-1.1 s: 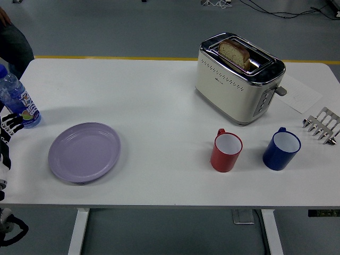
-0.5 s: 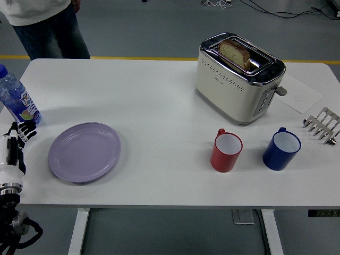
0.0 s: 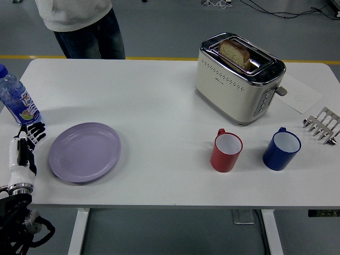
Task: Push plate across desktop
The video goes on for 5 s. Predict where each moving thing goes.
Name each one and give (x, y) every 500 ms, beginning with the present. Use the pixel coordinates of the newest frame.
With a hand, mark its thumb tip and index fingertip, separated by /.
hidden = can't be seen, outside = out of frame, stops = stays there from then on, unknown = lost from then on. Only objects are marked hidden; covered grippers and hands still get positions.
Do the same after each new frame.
purple plate: (84, 152) (84, 152) (91, 150) (106, 149) (121, 149) (137, 151) (156, 156) (162, 157) stops
black and white robot hand: (24, 125)/(40, 123) (32, 124)/(48, 122) (45, 121)/(60, 120) (63, 119)/(79, 119) (81, 118)/(96, 118) (98, 121)/(113, 121) (121, 121)/(135, 122) (123, 115)/(137, 116) (94, 99)/(110, 99) (48, 83)/(66, 82) (0, 94)/(11, 91)

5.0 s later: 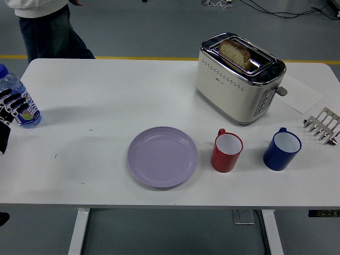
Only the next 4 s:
black and white robot hand: (0, 94)/(11, 91) (0, 105)/(3, 104) (0, 109)/(5, 103) (0, 109)/(8, 104) (0, 113)/(8, 109) (0, 116)/(3, 111) (0, 115)/(4, 110) (0, 115)/(3, 110) (0, 116)/(1, 112)

